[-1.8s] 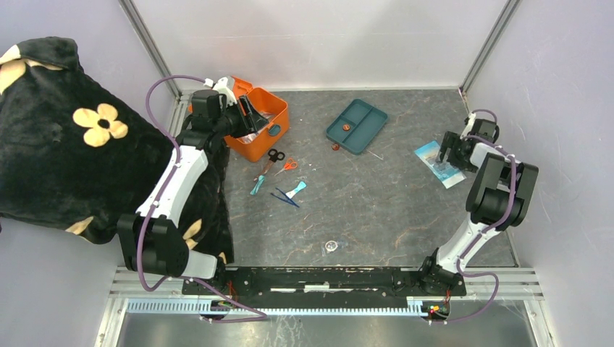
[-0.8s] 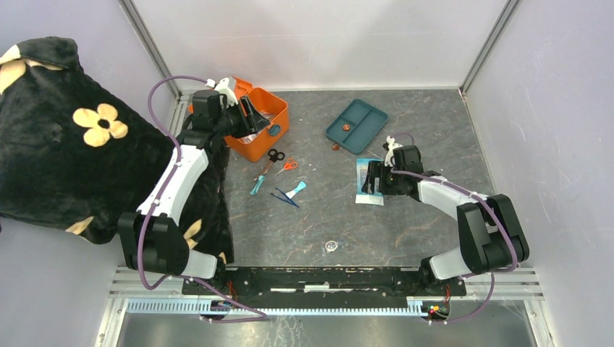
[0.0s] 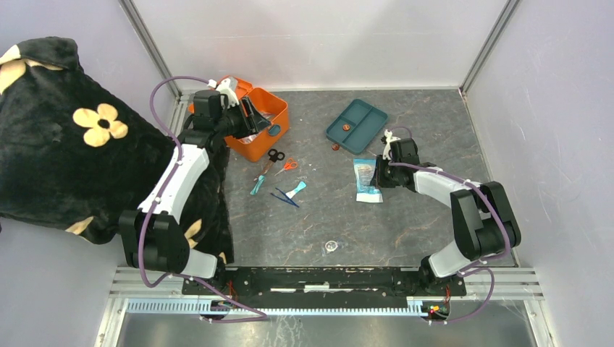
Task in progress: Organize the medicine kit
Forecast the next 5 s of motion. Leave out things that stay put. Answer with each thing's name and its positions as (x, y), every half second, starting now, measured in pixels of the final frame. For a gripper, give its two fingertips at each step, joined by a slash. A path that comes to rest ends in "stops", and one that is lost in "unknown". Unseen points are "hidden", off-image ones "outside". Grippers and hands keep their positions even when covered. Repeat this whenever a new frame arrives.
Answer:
blue and white pouch: (367, 180) (349, 173) (336, 162) (329, 155) (322, 143) hidden hidden hidden hidden (257, 122) (257, 122)
robot's left gripper: (259, 126)/(270, 123) (294, 135)/(305, 135) (314, 149)/(324, 150) (321, 154)/(325, 154) (322, 148)/(322, 148) (276, 113)/(276, 113) (254, 109)/(254, 110) (249, 103)/(263, 113) (272, 142)/(294, 147) (273, 162)/(293, 167) (275, 170)/(295, 175)
robot's right gripper: (371, 183)/(373, 183) (350, 176)/(350, 176) (337, 161)/(337, 161) (335, 161)/(335, 161) (339, 161)/(349, 160) (352, 170)/(367, 167) (356, 180)/(371, 175) (356, 180)/(371, 177) (365, 175)/(382, 175) (367, 169)/(384, 173) (363, 171)/(380, 170)

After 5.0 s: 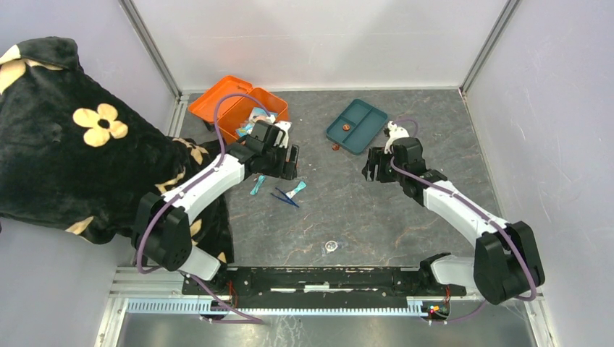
white tape roll in clear wrap: (332, 246) (332, 246) (332, 246) (332, 246) (332, 246) (332, 246) (328, 231) (322, 197) (324, 177) (324, 173) (319, 159)
robot's left gripper: (276, 170)/(296, 175) (287, 165)/(304, 171) (290, 168)/(306, 175) (289, 167)/(305, 174) (289, 164)/(305, 172) (289, 165)/(305, 172) (292, 165)/(307, 172) (313, 160)/(324, 170) (322, 167)/(329, 177) (323, 170)/(329, 180) (326, 174)/(328, 176)
robot's right gripper: (363, 171)/(380, 170) (359, 178)/(375, 176) (365, 178)/(381, 183) (345, 216)/(358, 213) (341, 239)/(350, 233) (339, 242)/(341, 240) (338, 232)/(338, 232) (328, 189)/(328, 189) (334, 175)/(334, 175) (335, 172)/(335, 172) (335, 174)/(340, 169)

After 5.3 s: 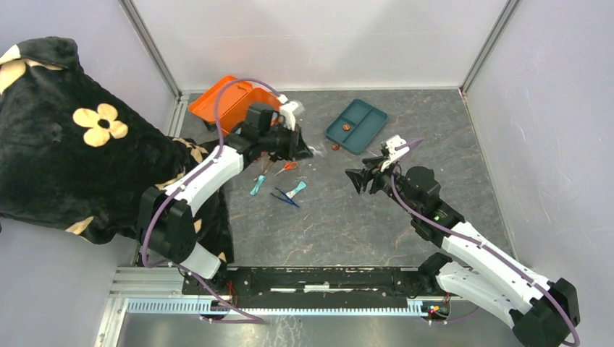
white tape roll in clear wrap: (316, 150) (276, 113) hidden hidden hidden hidden hidden hidden hidden hidden hidden
robot's left gripper: (310, 153)/(312, 154) (257, 97)/(260, 96) (247, 113)/(261, 110) (230, 123)/(251, 118) (229, 134)/(253, 129) stops
robot's right gripper: (346, 170)/(361, 160) (350, 178)/(365, 169) (353, 182)/(369, 174) (367, 179)/(389, 177) (352, 170)/(374, 171) (332, 164)/(352, 165) (316, 161)/(335, 160) (312, 163)/(330, 160) (313, 154)/(331, 153) (320, 151)/(338, 151) (325, 148)/(340, 150)

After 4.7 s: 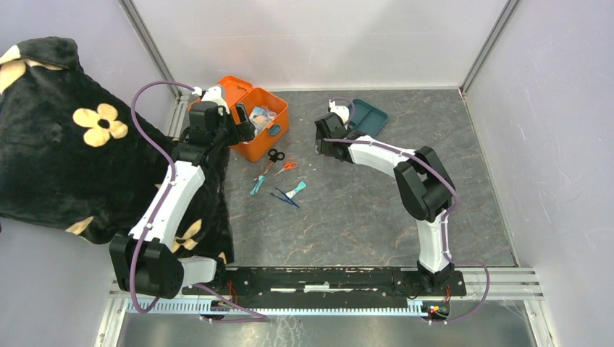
robot's right gripper: (322, 148)/(339, 149) (327, 148)/(340, 150) (330, 148)/(340, 149) (332, 147)/(342, 148) (334, 145)/(341, 147) (335, 147)/(340, 147) (336, 125)/(341, 126) (346, 108)/(350, 108) (339, 119)/(344, 119) (339, 124)/(346, 123) (336, 124)/(340, 124)

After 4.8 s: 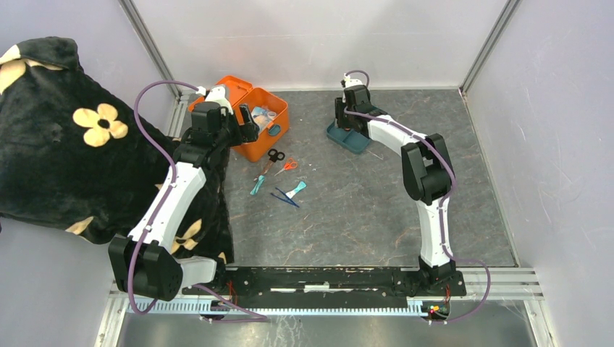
teal divided tray: (357, 126) (357, 126) (357, 128) (358, 132) (368, 153) stops
teal and white tube: (296, 189) (296, 189) (296, 189) (296, 189) (296, 189) (296, 189) (296, 189) (296, 189) (294, 188) (298, 186) (314, 177)
robot's right gripper: (336, 121)/(344, 121) (340, 127)/(340, 127) (340, 129)/(340, 129) (340, 141)/(340, 141) (366, 177)/(366, 177) (325, 158)/(330, 157) (292, 180)/(300, 181) (292, 184)/(301, 186) (291, 184)/(300, 185) (299, 180)/(302, 180) (313, 173)/(313, 173)

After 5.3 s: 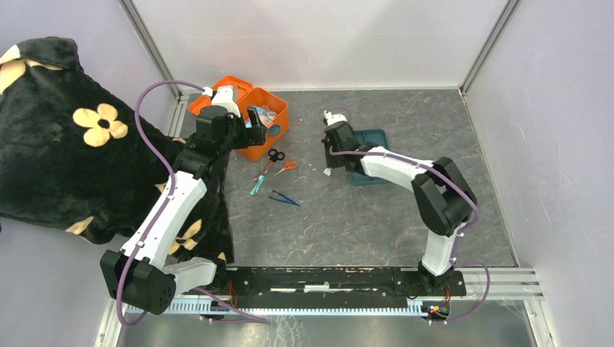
teal and white tube: (330, 166) (349, 141) (356, 144) (357, 145) hidden hidden hidden hidden hidden hidden hidden
slim teal sachet: (257, 185) (257, 185) (257, 185) (257, 185) (257, 185) (257, 185) hidden (289, 164) (300, 161) (307, 160) (307, 162)
robot's left gripper: (239, 130)/(265, 128) (243, 143)/(267, 141) (237, 152)/(263, 149) (243, 173)/(266, 172) (247, 187)/(267, 187) (251, 190)/(261, 191) (265, 190)/(265, 190) (290, 168)/(290, 168) (305, 166)/(305, 166) (308, 168)/(308, 168) (308, 171)/(308, 171)
robot's right gripper: (330, 159)/(330, 159) (350, 134)/(350, 134) (355, 140)/(362, 136) (351, 142)/(360, 139) (346, 146)/(354, 143) (346, 147)/(354, 144) (344, 152)/(352, 150) (316, 171)/(321, 170) (302, 168)/(306, 166) (303, 167)/(308, 165) (306, 162)/(310, 160)

